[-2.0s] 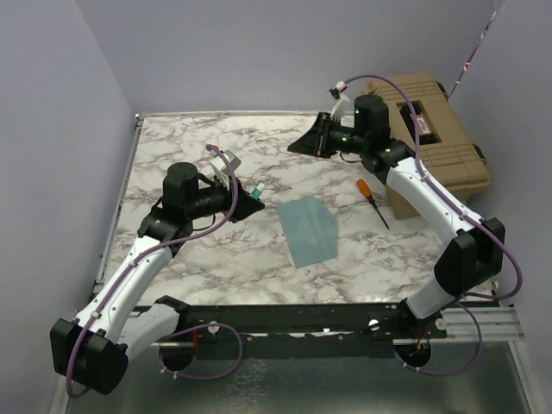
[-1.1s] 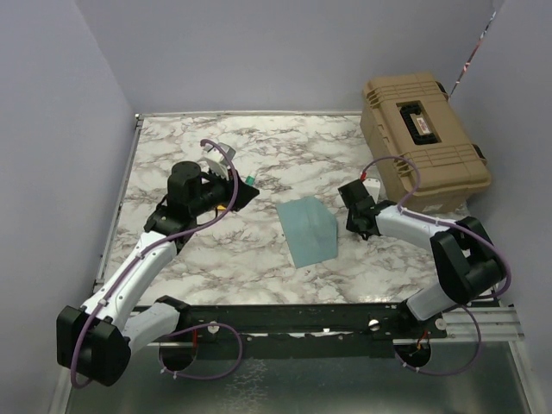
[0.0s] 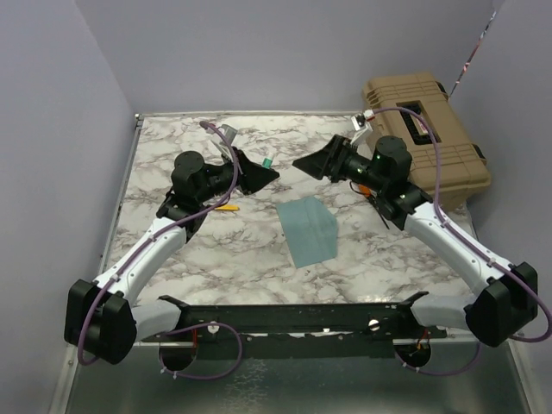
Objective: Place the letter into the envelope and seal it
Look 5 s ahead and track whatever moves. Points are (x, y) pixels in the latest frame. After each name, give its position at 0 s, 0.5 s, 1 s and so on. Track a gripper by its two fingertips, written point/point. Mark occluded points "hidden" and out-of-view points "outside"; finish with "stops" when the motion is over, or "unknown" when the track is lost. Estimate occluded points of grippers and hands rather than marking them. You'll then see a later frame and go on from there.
green and white glue stick: (266, 166) (279, 168) (279, 167) (279, 182) (279, 181) (267, 158) (261, 144) (259, 140) (255, 132) (256, 135) (259, 139)
robot's left gripper: (276, 171)/(279, 173) (289, 173)/(291, 175) (289, 171)/(293, 174) (285, 173)/(289, 175) (286, 174)/(287, 175) (268, 142)/(269, 142) (264, 137)/(265, 136) (263, 131)/(263, 131) (259, 124)/(260, 124) (260, 128)/(260, 127) (261, 130)/(262, 130)
robot's right gripper: (295, 161)/(307, 163) (280, 155)/(285, 156) (278, 154)/(279, 154) (278, 166)/(279, 166) (278, 168)/(285, 164) (269, 170)/(275, 166) (264, 160)/(267, 159) (263, 154)/(263, 154) (266, 143)/(261, 148) (249, 155)/(259, 147) (256, 157)/(259, 155)

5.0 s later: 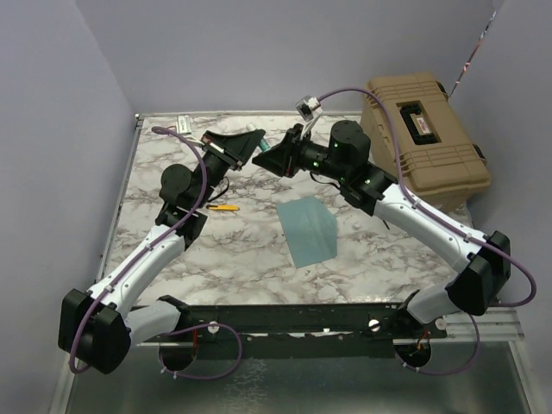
green and white glue stick: (259, 139) (270, 136) (270, 136) (267, 139) (264, 138) (265, 138) (265, 138) (265, 136) hidden hidden hidden
robot's left gripper: (261, 130)/(262, 130) (272, 129)/(272, 130) (270, 129)/(271, 130) (269, 135)/(270, 135) (264, 133)/(263, 132) (265, 133)/(264, 132) (265, 133)/(264, 132) (267, 150)/(267, 136) (272, 202)/(279, 197) (297, 217)/(298, 217) (296, 224)/(296, 224)
robot's right gripper: (256, 156)/(259, 154) (274, 146)/(271, 148) (280, 151)/(273, 151) (276, 166)/(281, 142) (265, 157)/(279, 127) (261, 144)/(271, 126) (260, 141)/(266, 131) (270, 125)/(274, 122) (313, 208)/(317, 207) (309, 225)/(313, 224) (309, 224)/(313, 223)

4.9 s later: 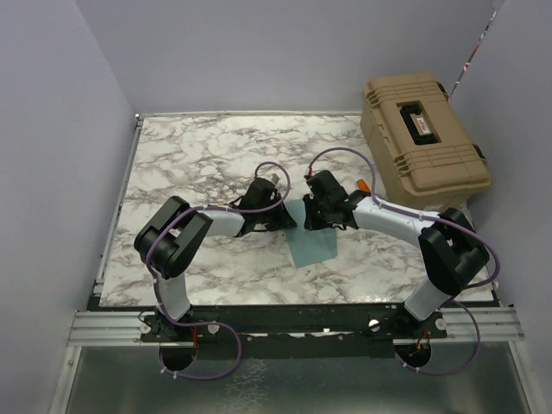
robot's right gripper: (308, 225)/(312, 224) (308, 220)/(312, 219) (309, 231)/(313, 230) (309, 225)/(313, 224) (310, 228)/(314, 227) (310, 235)/(314, 234) (312, 224)/(316, 223) (313, 236)/(317, 235) (312, 222)/(316, 221) (309, 237)/(313, 235) (312, 224)/(316, 224)

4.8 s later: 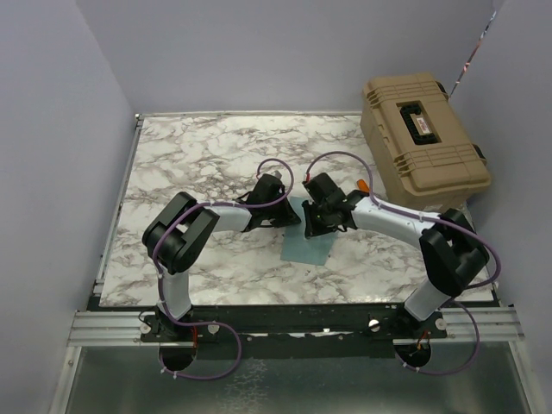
robot's left gripper: (298, 221)/(298, 221) (298, 220)/(298, 220) (290, 220)/(296, 218) (269, 226)/(291, 221) (267, 227)/(292, 221) (277, 223)/(289, 220) (290, 224)/(293, 223) stops
robot's right gripper: (310, 233)/(314, 232) (315, 214)/(320, 213) (346, 214)/(350, 215) (352, 231)/(355, 233) (349, 231)/(352, 235) (354, 223)/(365, 236) (354, 218)/(362, 222) (342, 214)/(342, 215) (326, 218)/(328, 218) (317, 220)/(319, 221) (310, 228)/(312, 228)

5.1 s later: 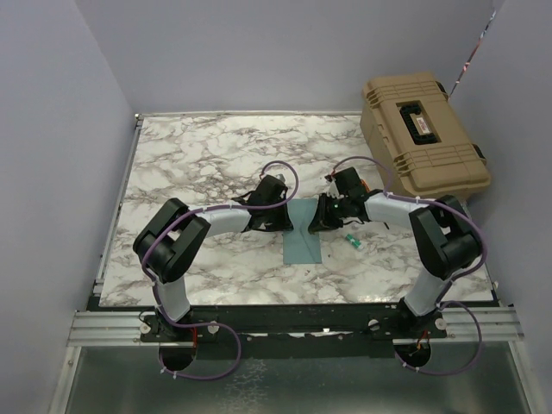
robot's left gripper: (292, 227)/(292, 227) (293, 227)/(293, 227) (293, 227)/(293, 227) (293, 227)/(293, 227) (294, 227)/(294, 227) (293, 226)/(293, 226) (295, 232)/(298, 231) (305, 251)/(305, 251) stops
robot's right gripper: (310, 228)/(312, 229) (304, 228)/(310, 228) (303, 232)/(311, 230) (307, 233)/(310, 233) (304, 240)/(311, 239) (310, 264)/(316, 262) (320, 232)/(321, 232) (302, 234)/(302, 234) (305, 224)/(305, 224) (309, 221)/(310, 221) (307, 233)/(308, 233)

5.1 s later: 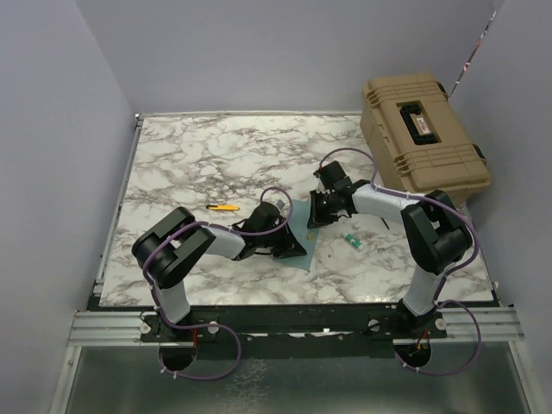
green and white glue stick: (353, 241) (353, 241) (353, 241) (353, 241) (353, 241) hidden (322, 214) hidden hidden (310, 188) (310, 178)
robot's left gripper: (305, 253)/(305, 253) (303, 252)/(304, 252) (308, 236)/(309, 236) (284, 216)/(301, 212) (278, 215)/(301, 210) (286, 216)/(307, 210) (309, 210)/(320, 209) (318, 201)/(322, 202) (317, 199)/(319, 199) (322, 186)/(323, 187) (322, 174)/(323, 175)
robot's right gripper: (310, 225)/(312, 225) (321, 207)/(327, 207) (334, 224)/(345, 225) (344, 236)/(362, 236) (346, 246)/(355, 246) (346, 250)/(349, 250) (314, 220)/(316, 219) (308, 215)/(310, 214) (307, 210)/(309, 209) (305, 203)/(307, 198) (305, 195)/(305, 194)

